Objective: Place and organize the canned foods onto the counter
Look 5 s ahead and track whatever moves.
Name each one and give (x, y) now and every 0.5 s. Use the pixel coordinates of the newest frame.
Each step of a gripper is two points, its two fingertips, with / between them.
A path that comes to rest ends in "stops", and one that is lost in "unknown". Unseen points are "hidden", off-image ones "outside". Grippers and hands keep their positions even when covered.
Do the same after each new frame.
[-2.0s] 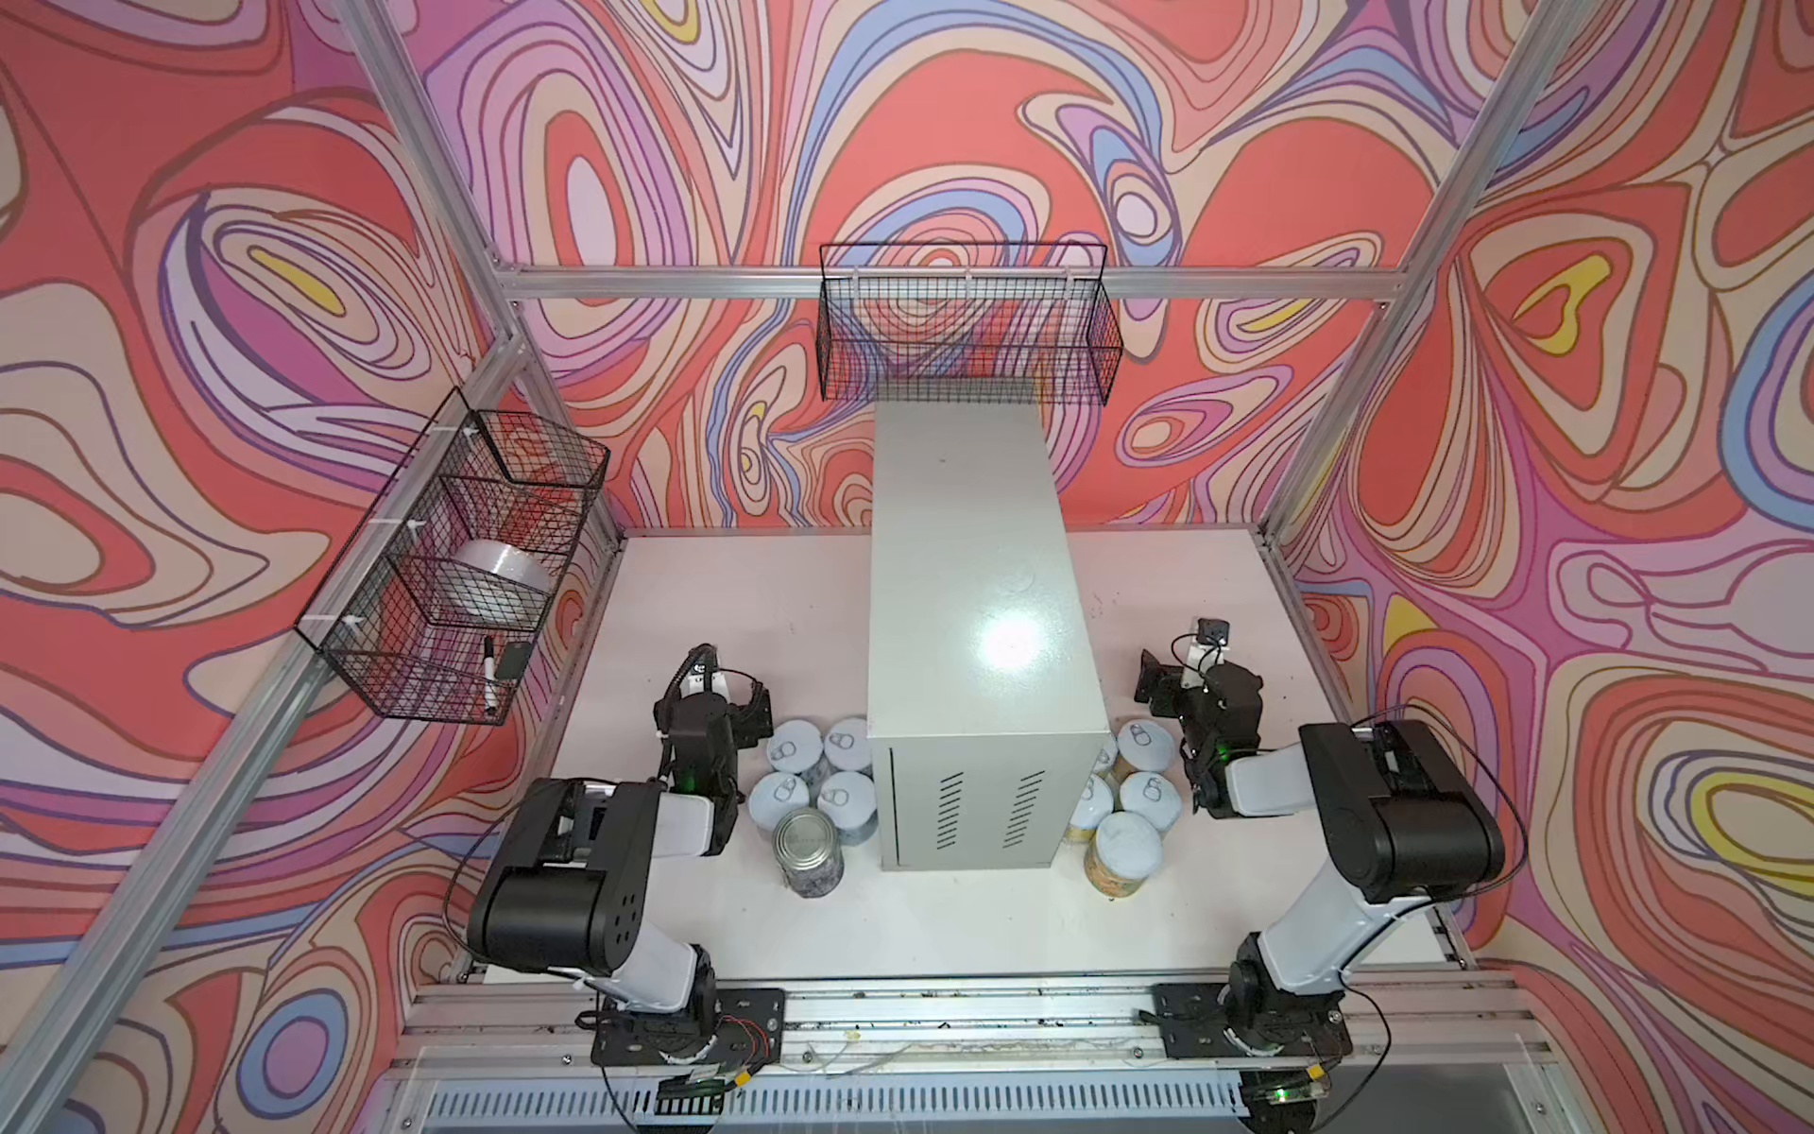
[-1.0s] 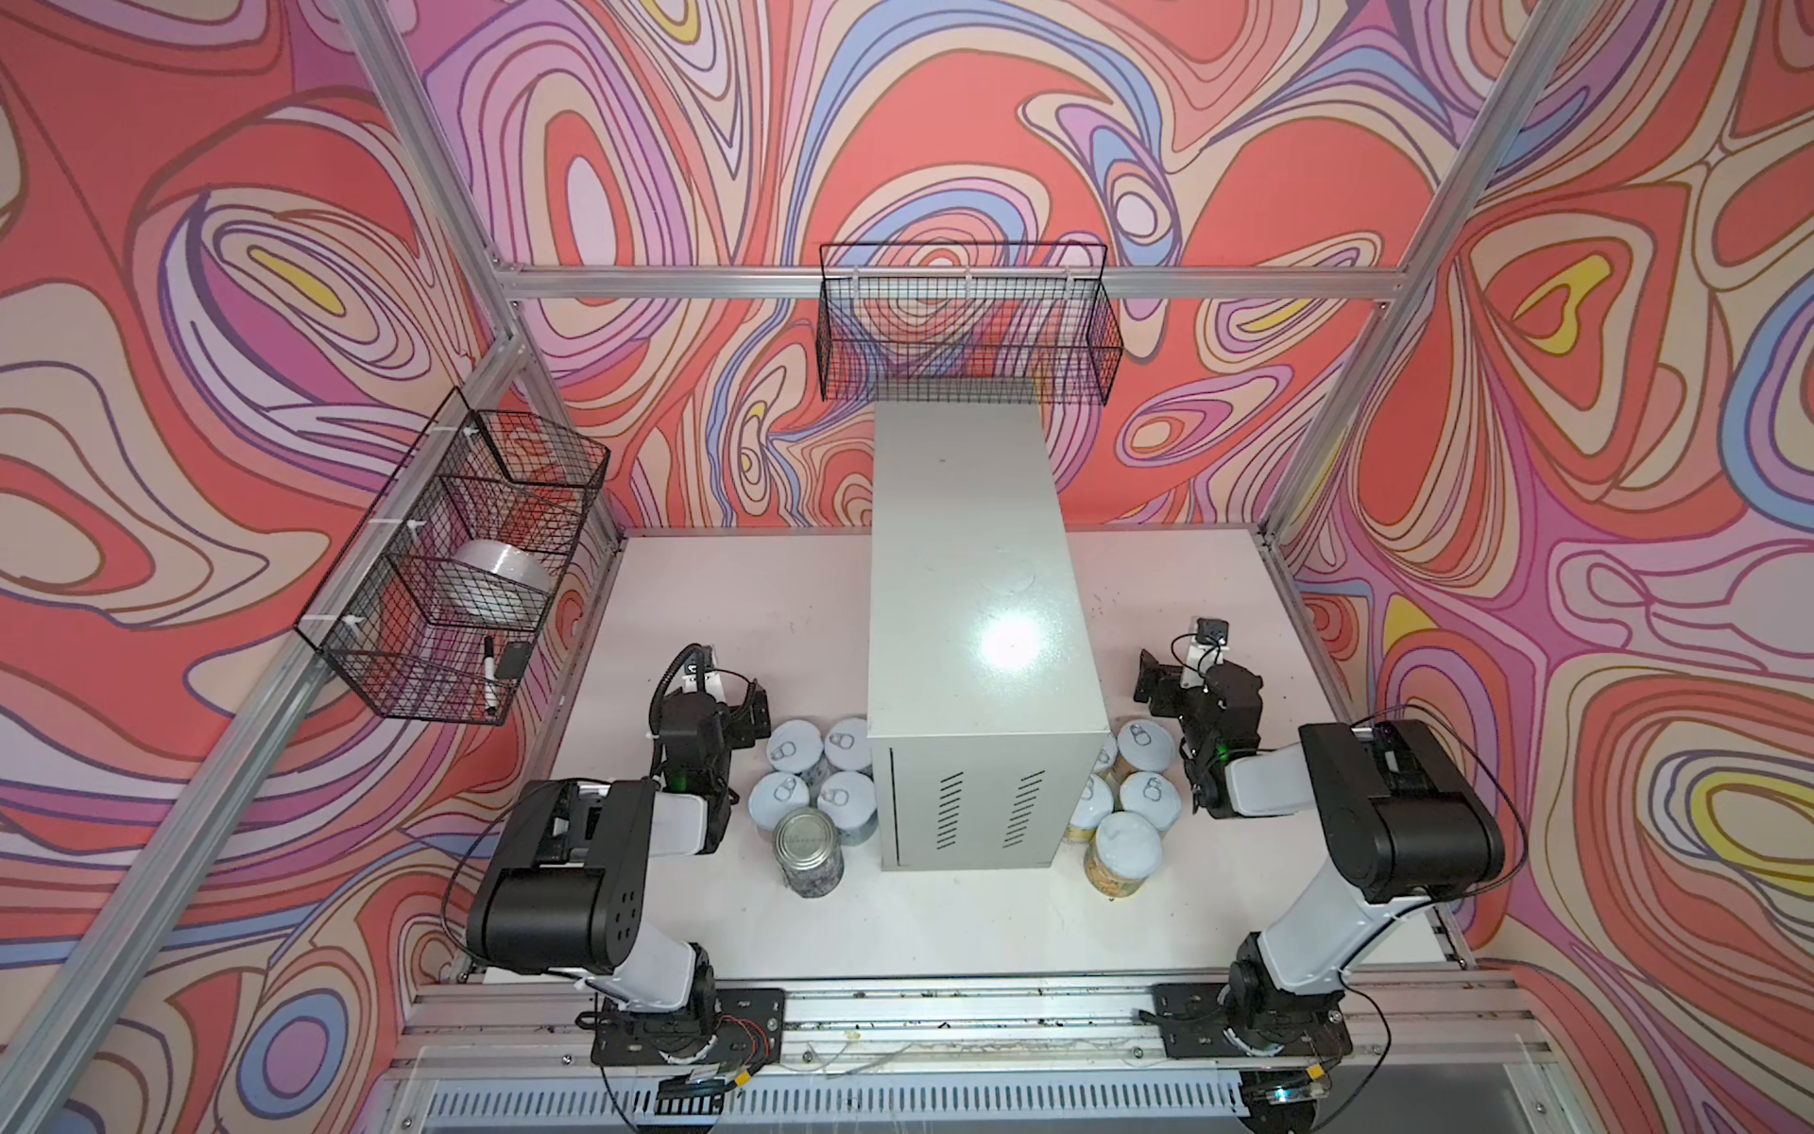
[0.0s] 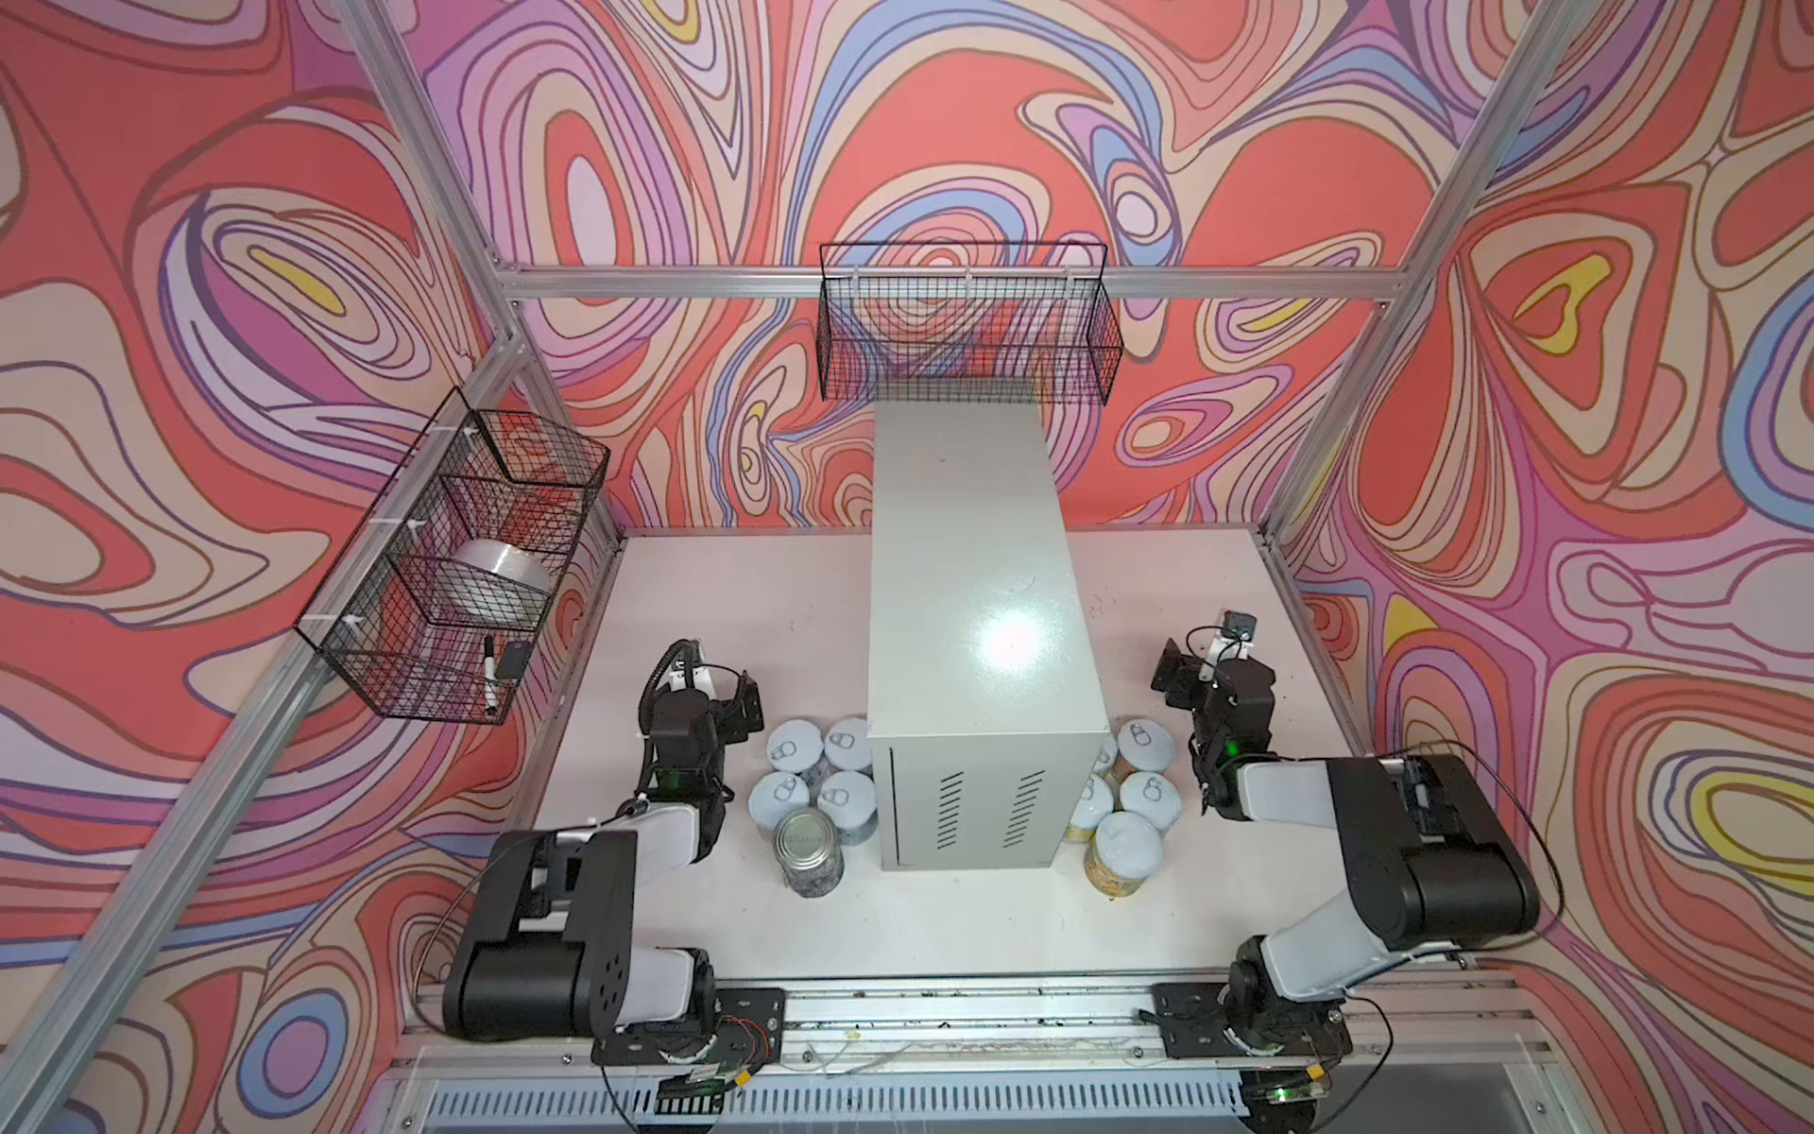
robot's left gripper: (673, 685)/(744, 676) (644, 658)/(716, 625) (682, 743)/(759, 711) (723, 807)/(800, 788) (773, 832)/(851, 833) (772, 837)/(849, 833) (777, 840)/(848, 834) (780, 844)/(840, 837) (777, 845)/(833, 840) (756, 794)/(820, 790) (693, 708)/(770, 712)
robot's right gripper: (1169, 643)/(1235, 656) (1221, 575)/(1288, 608) (1168, 617)/(1233, 646) (1136, 642)/(1201, 664) (1128, 655)/(1192, 677) stops

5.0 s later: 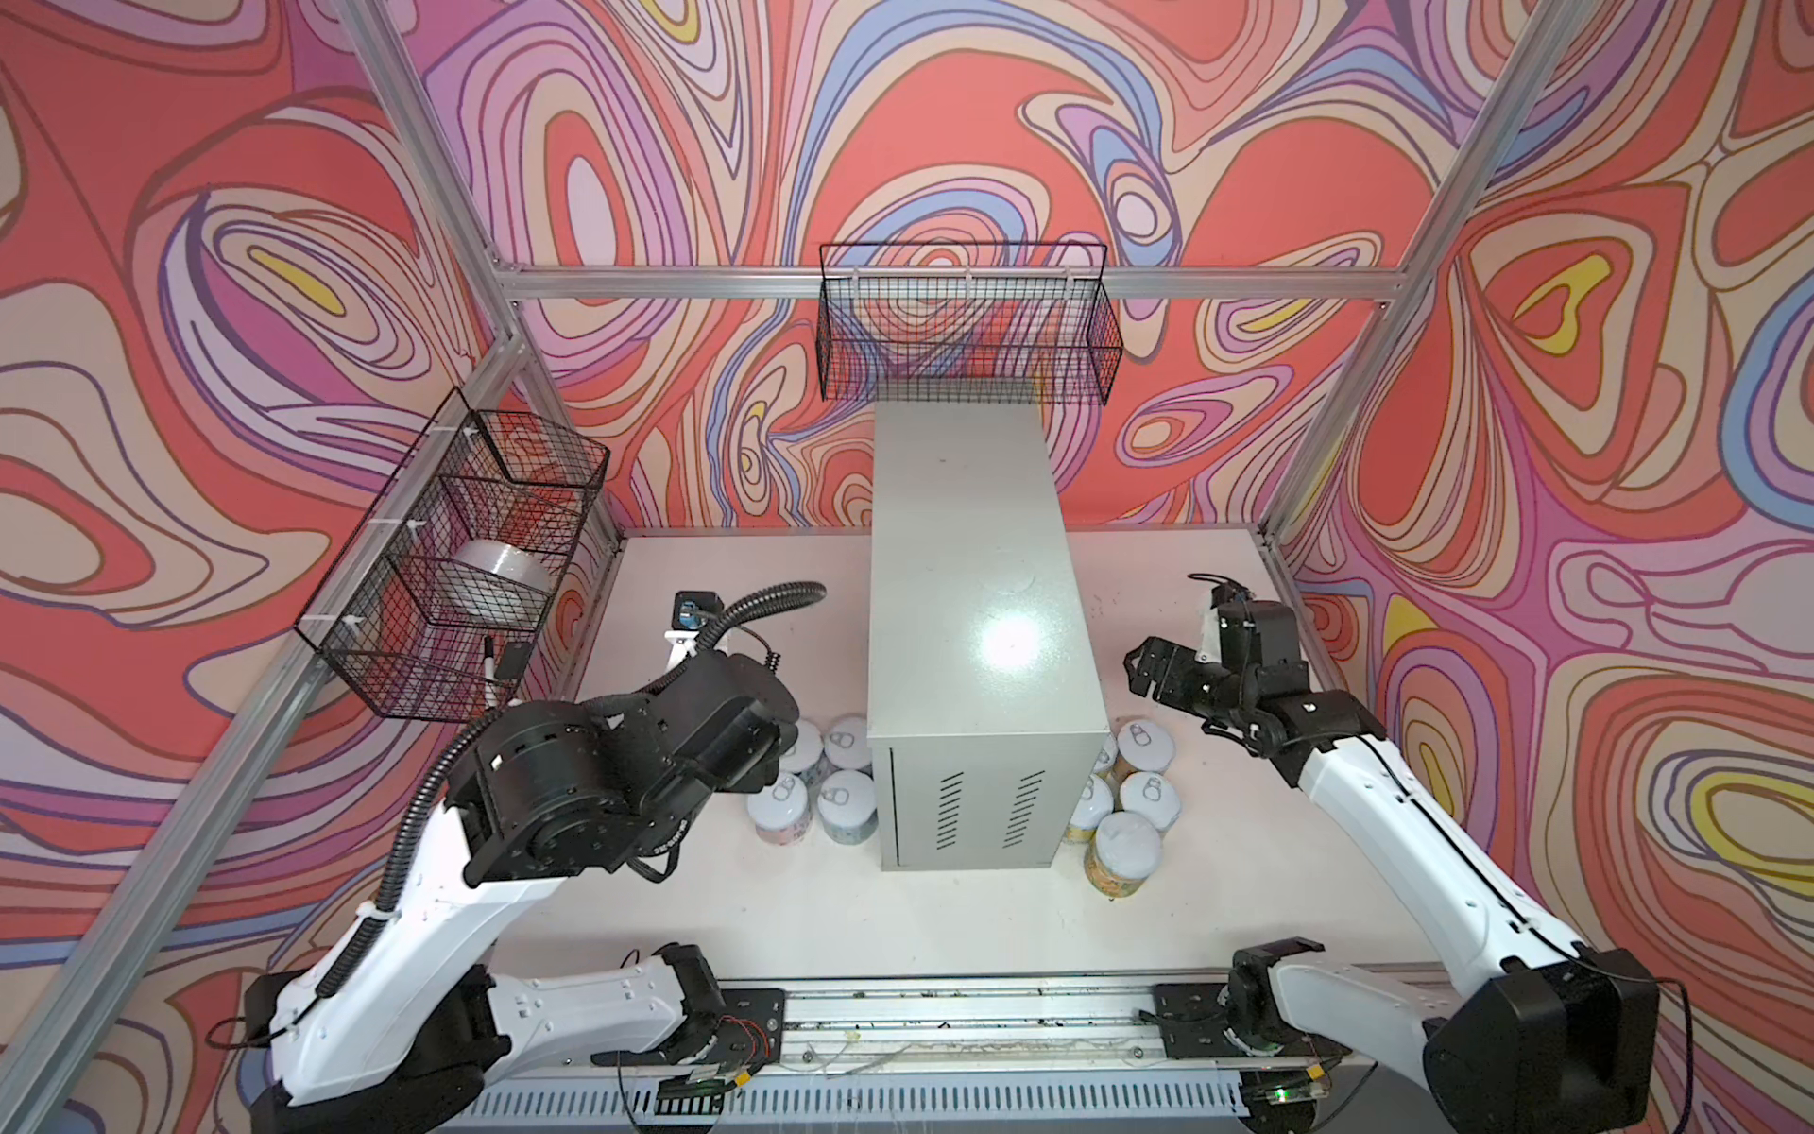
dark blue labelled can: hidden hidden hidden hidden hidden (955, 509) (956, 500) (957, 490) (962, 474) (973, 440) (944, 421)
robot's left gripper: (693, 708)/(770, 712) (782, 566)/(861, 589) (914, 530)/(981, 564) (936, 498)/(1000, 523) (935, 489)/(998, 513) (920, 449)/(1008, 476) (897, 410)/(991, 436) (707, 452)/(811, 457) (732, 551)/(813, 545) (745, 553)/(818, 545) (749, 551)/(821, 543)
robot's right gripper: (1126, 659)/(1188, 680) (1144, 622)/(1209, 645) (1161, 567)/(1228, 587) (1161, 550)/(1228, 568) (1147, 555)/(1213, 571) (1128, 551)/(1196, 566) (1102, 523)/(1167, 529) (971, 541)/(1034, 519) (925, 513)/(989, 498) (941, 479)/(1000, 469) (918, 449)/(973, 440)

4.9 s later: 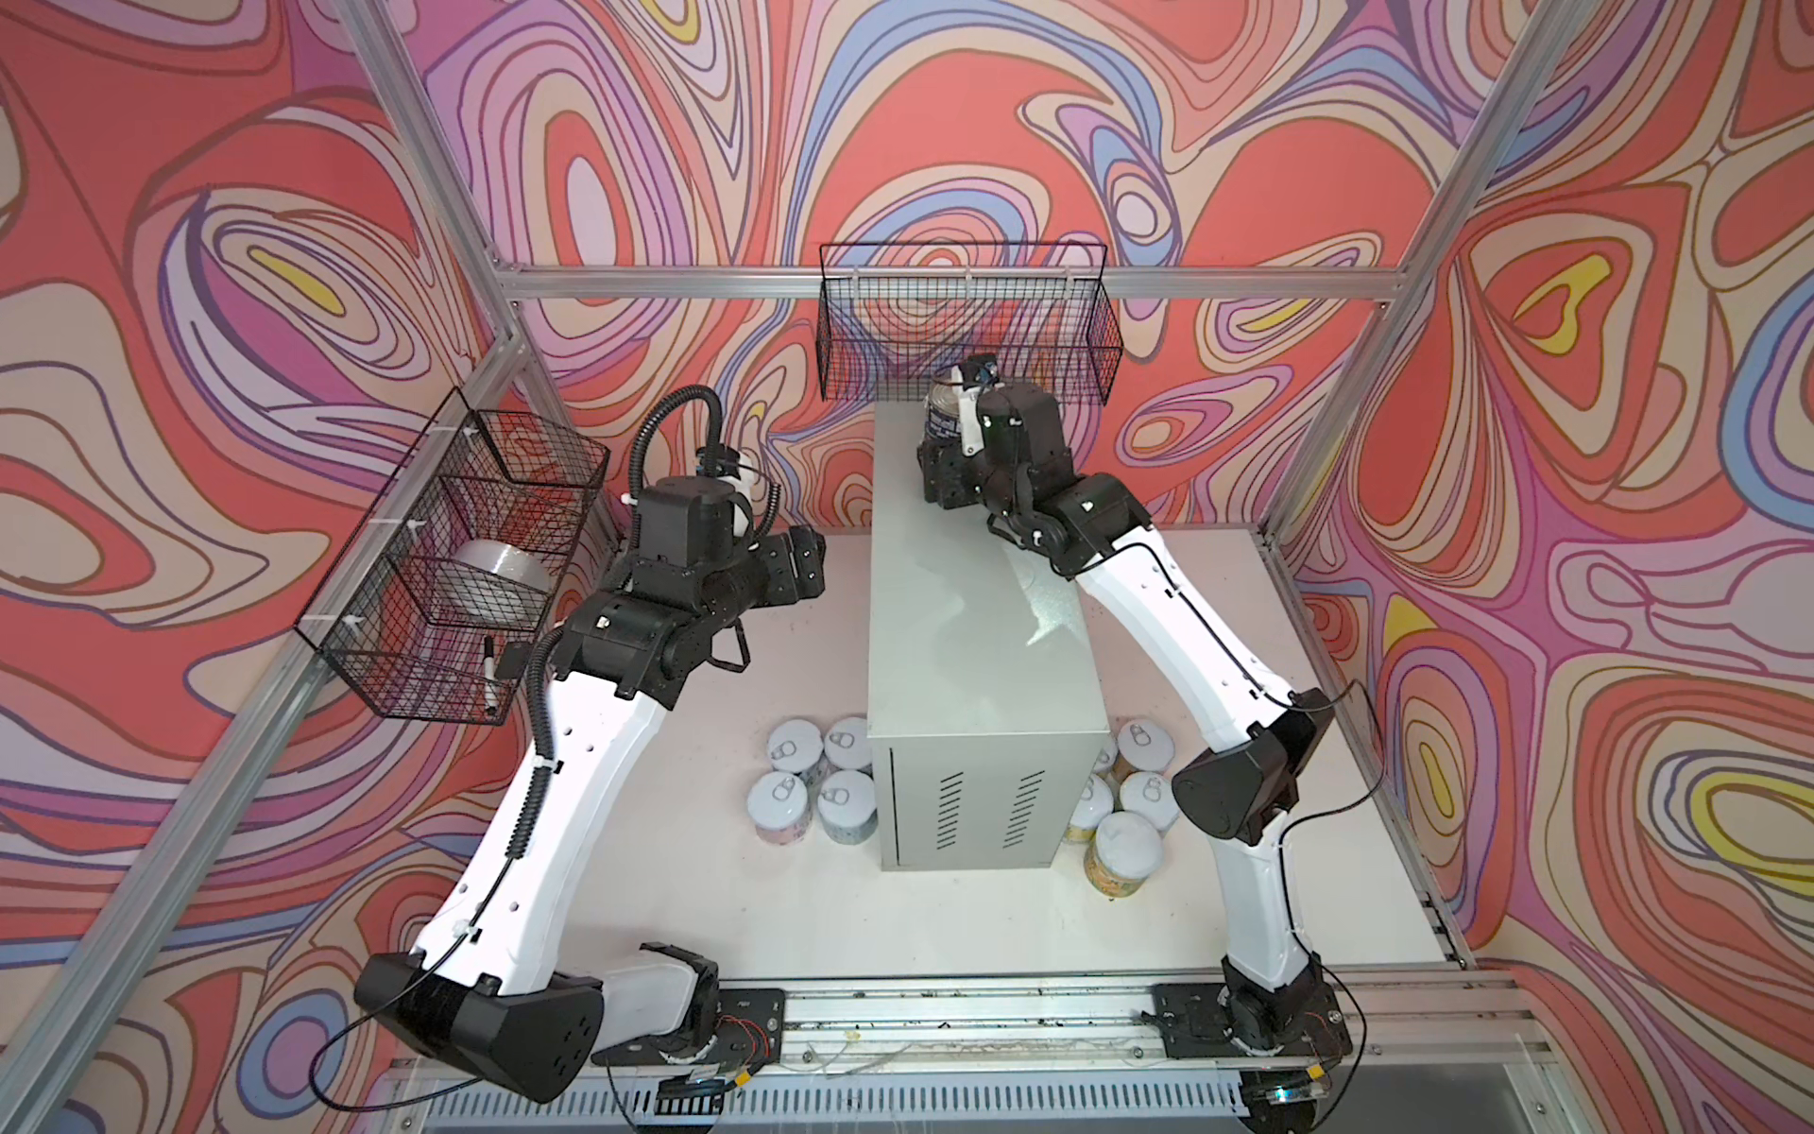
robot's left gripper: (749, 551)/(821, 543) (756, 556)/(827, 548) (757, 557)/(832, 548) (758, 563)/(832, 555) (759, 560)/(831, 552) (753, 563)/(824, 554) (753, 569)/(828, 560) (746, 594)/(822, 583) (745, 646)/(821, 638) (760, 679)/(835, 674) (771, 682)/(844, 678)
robot's right gripper: (922, 451)/(976, 442) (900, 438)/(952, 425) (885, 446)/(952, 429) (919, 447)/(982, 434) (911, 451)/(957, 444) (910, 436)/(952, 432) (914, 416)/(956, 415) (998, 407)/(1062, 408) (1179, 613)/(1263, 624) (1157, 800)/(1235, 824) (1139, 817)/(1212, 842)

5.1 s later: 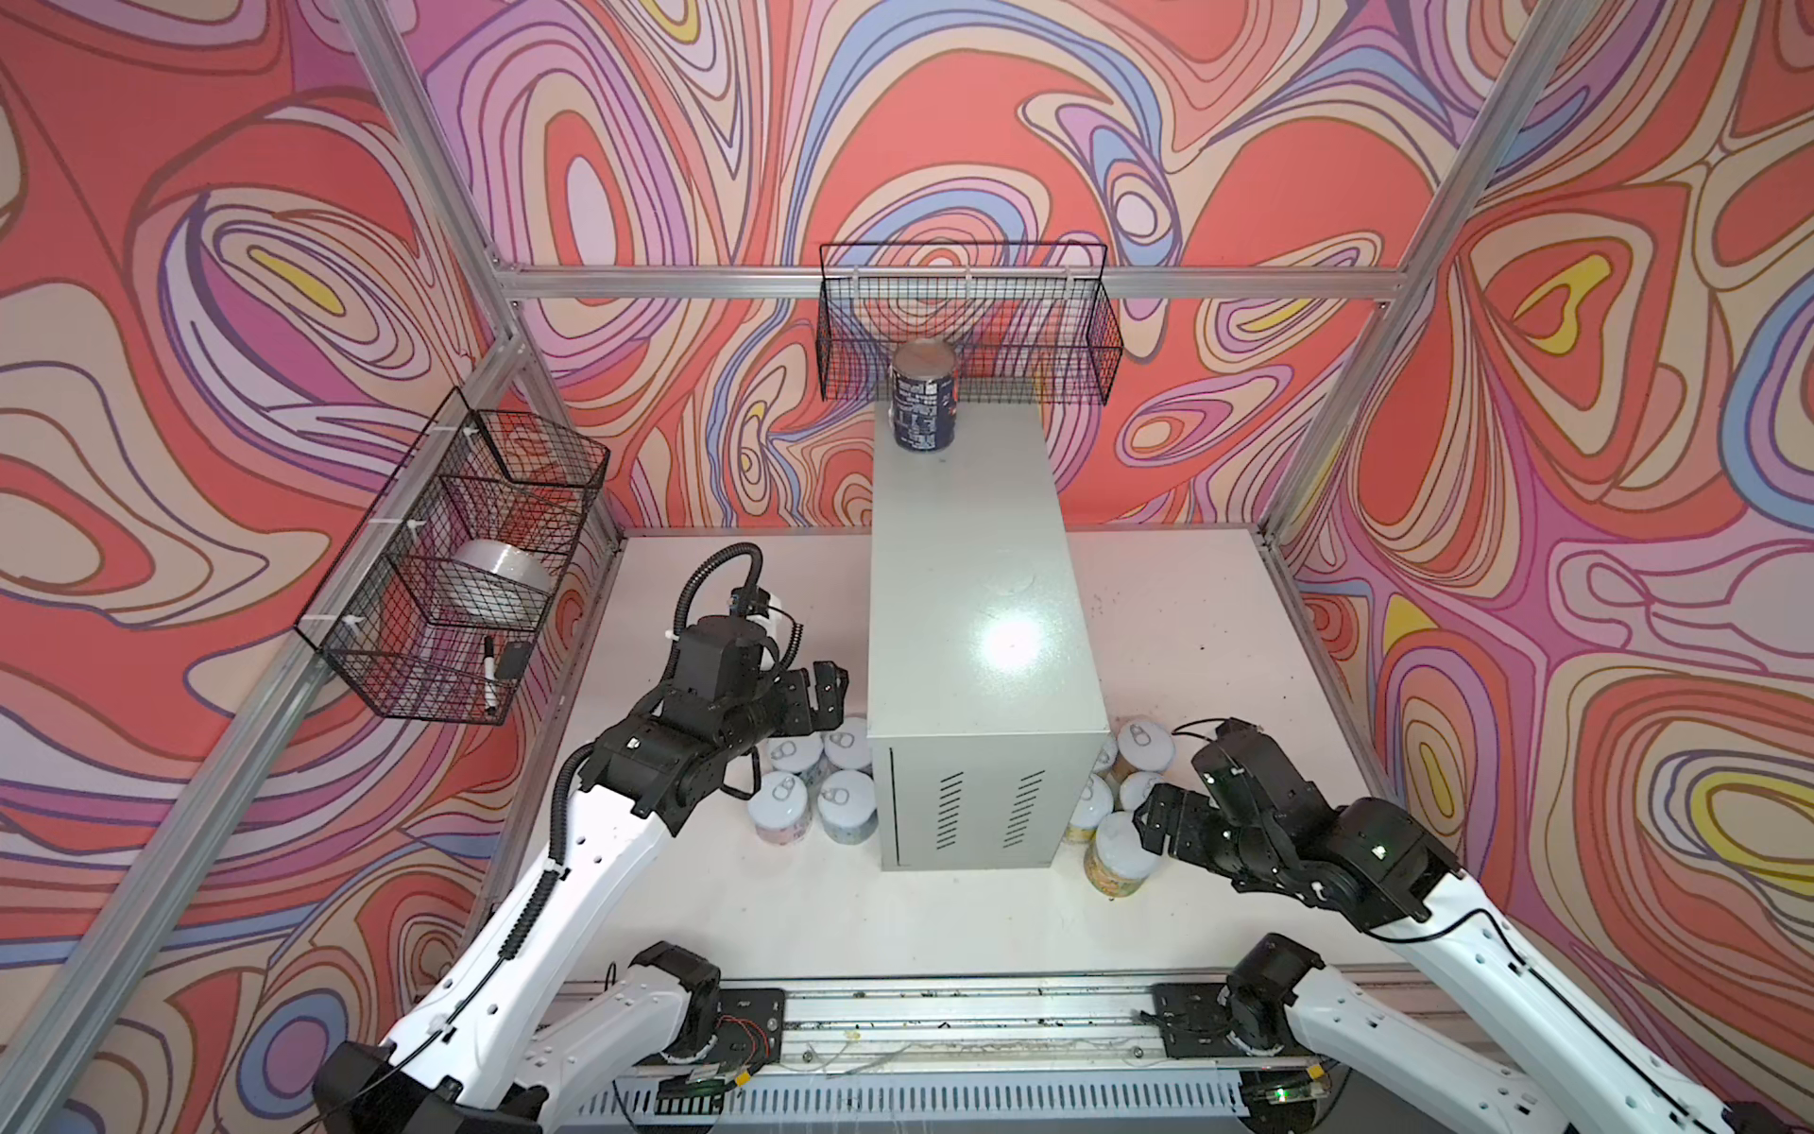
orange-yellow can with white lid: (1123, 853) (1123, 853) (1123, 853) (1123, 853) (1123, 857) (1128, 847) (1132, 751) (1119, 621) (1085, 598) (1039, 580) (1029, 578)
robot's right gripper: (1137, 817)/(1209, 841) (1113, 829)/(1186, 845) (1092, 840)/(1162, 855) (1084, 842)/(1148, 858) (1091, 841)/(1144, 855) (1100, 837)/(1155, 850) (1125, 736)/(1188, 744) (1095, 592)/(1164, 583) (1057, 602)/(1121, 587) (1004, 580)/(1064, 566) (971, 561)/(1047, 542)

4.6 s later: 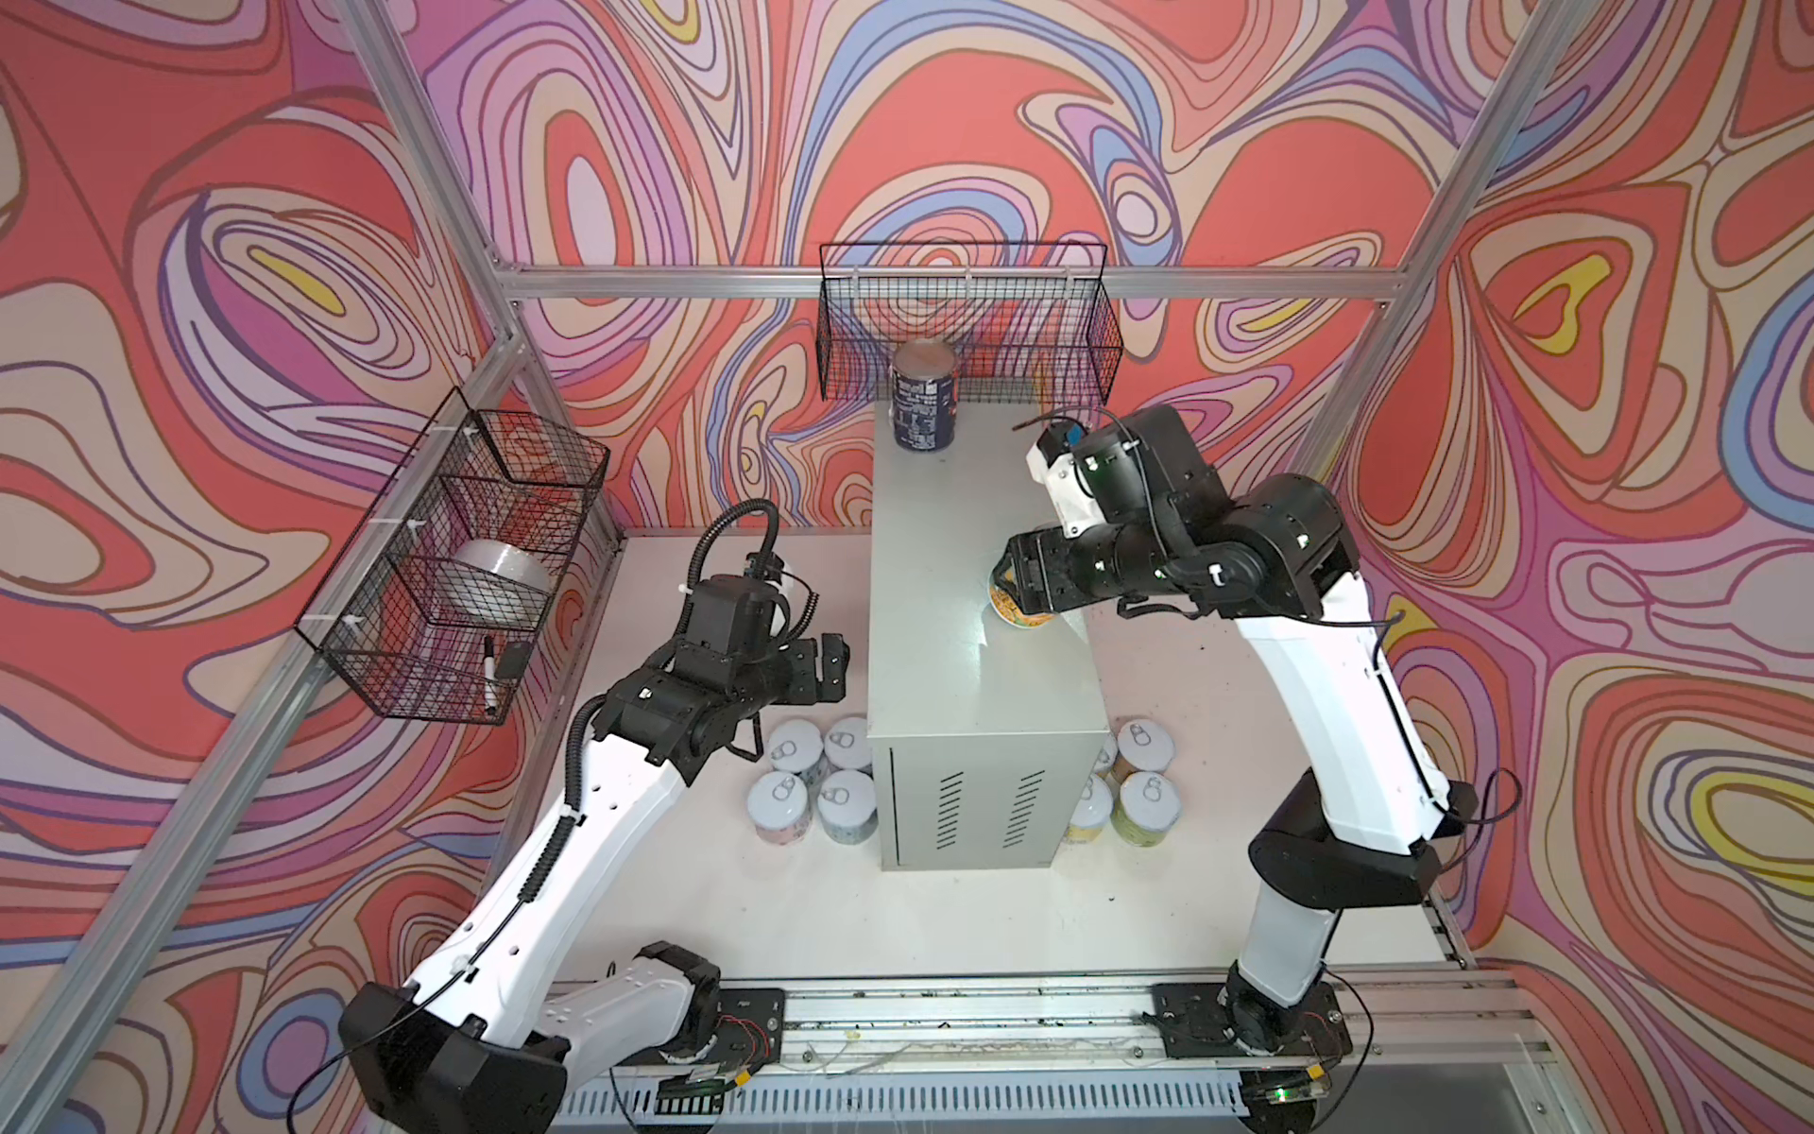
orange-yellow can with white lid: (1029, 576) (1029, 579) (1029, 581) (1029, 581) (1024, 573) (1000, 535) (986, 486) (1006, 449) (1000, 422) (998, 408) (997, 405)
robot's right gripper: (999, 577)/(1059, 563) (968, 553)/(1044, 534) (1071, 496)/(1148, 478) (1069, 600)/(1135, 583) (1014, 606)/(1064, 593) (989, 564)/(1033, 555) (969, 506)/(1019, 496) (994, 472)/(1039, 470) (986, 450)/(1025, 449) (989, 434)/(1023, 435) (987, 431)/(1018, 432)

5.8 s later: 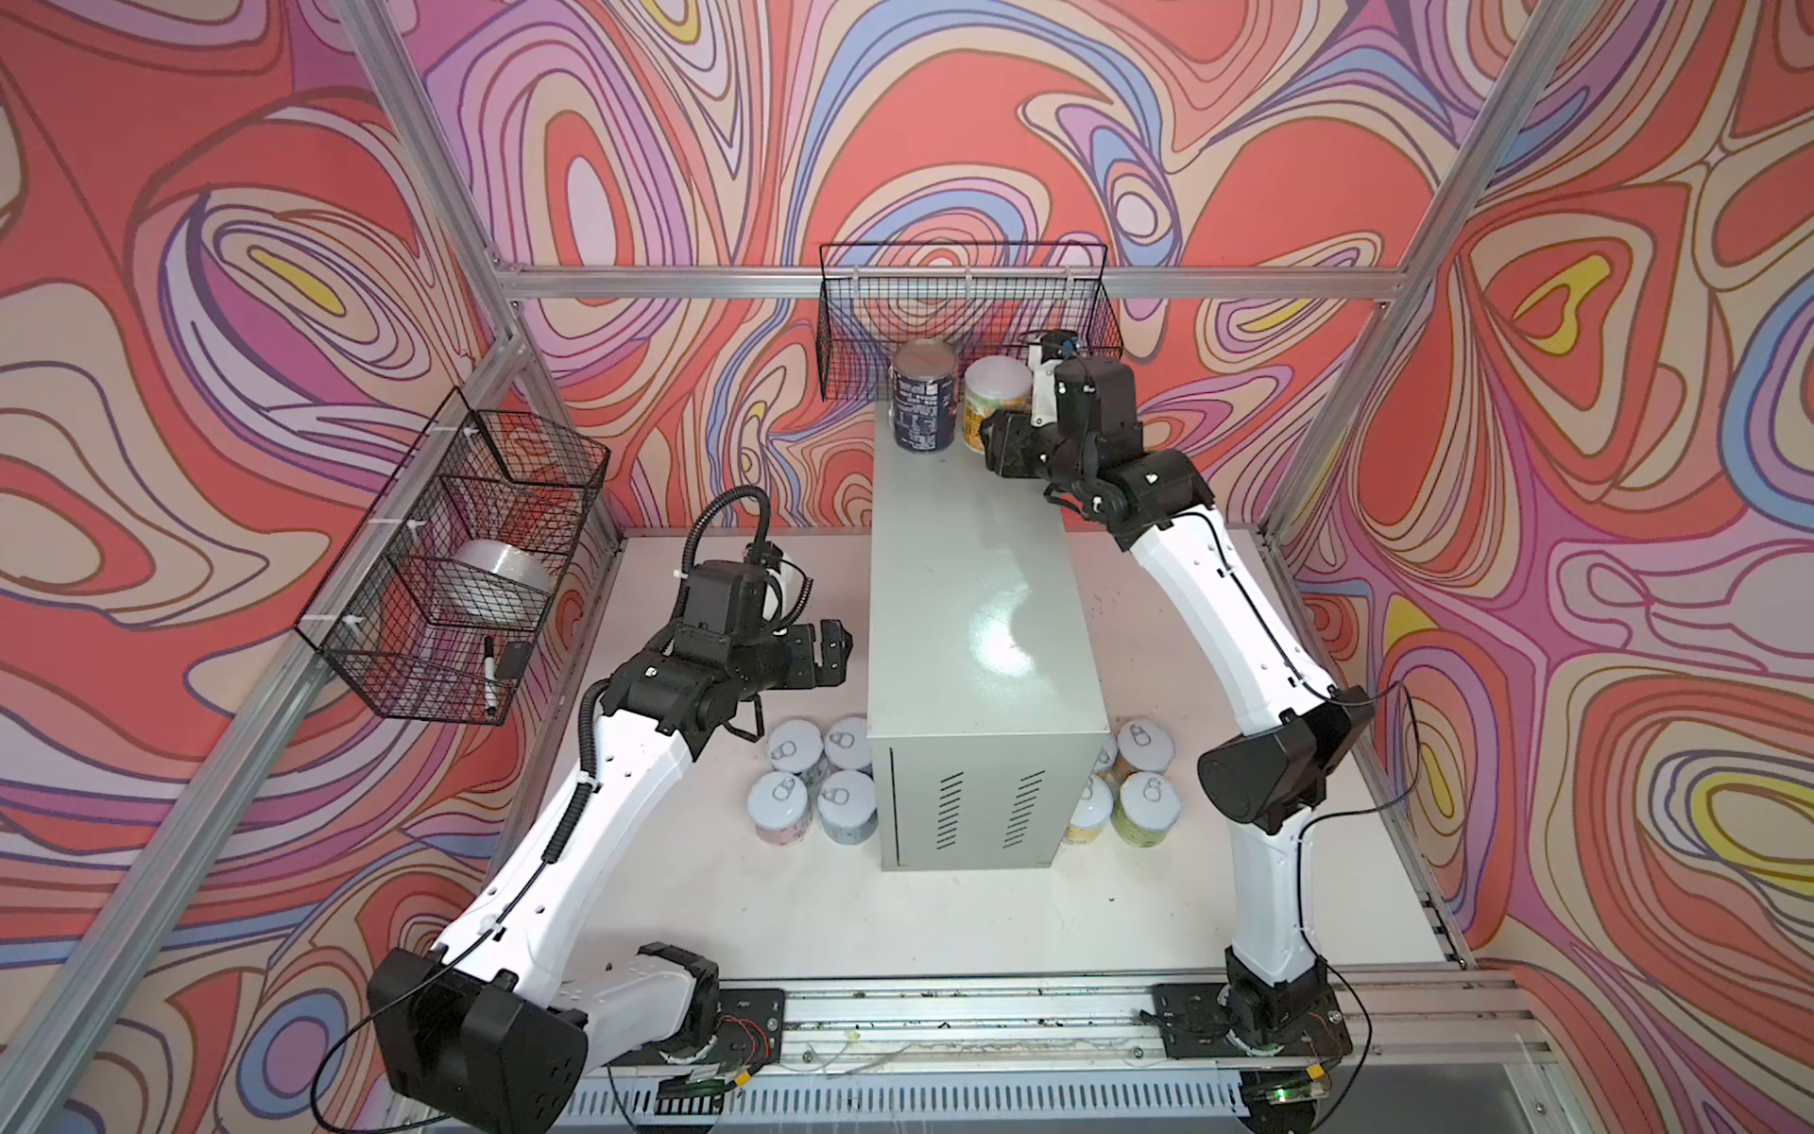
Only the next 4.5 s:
robot's left gripper: (776, 643)/(848, 642) (776, 668)/(850, 670) (777, 703)/(850, 702) (790, 705)/(862, 704) (794, 705)/(865, 704) stops
robot's right gripper: (985, 426)/(1025, 428) (1130, 424)/(1192, 431) (1142, 668)/(1210, 676) (1133, 780)/(1197, 797) (1119, 786)/(1180, 805) (1121, 786)/(1182, 804) (1125, 778)/(1187, 796) (1122, 785)/(1184, 803) (1125, 771)/(1198, 793) (1124, 804)/(1192, 827)

